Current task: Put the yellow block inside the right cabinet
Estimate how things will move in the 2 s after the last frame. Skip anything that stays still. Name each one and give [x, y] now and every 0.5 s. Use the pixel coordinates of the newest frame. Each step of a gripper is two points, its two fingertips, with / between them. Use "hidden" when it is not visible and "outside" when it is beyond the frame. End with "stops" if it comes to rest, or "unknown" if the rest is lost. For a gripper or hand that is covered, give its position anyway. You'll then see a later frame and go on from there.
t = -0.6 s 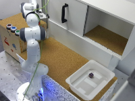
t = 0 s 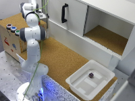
yellow block: hidden hidden hidden [66, 34] [81, 39]
gripper: [36, 23]/[33, 23] [43, 22]/[41, 23] [54, 26]/[51, 26] [68, 32]/[66, 32] [85, 37]/[82, 37]

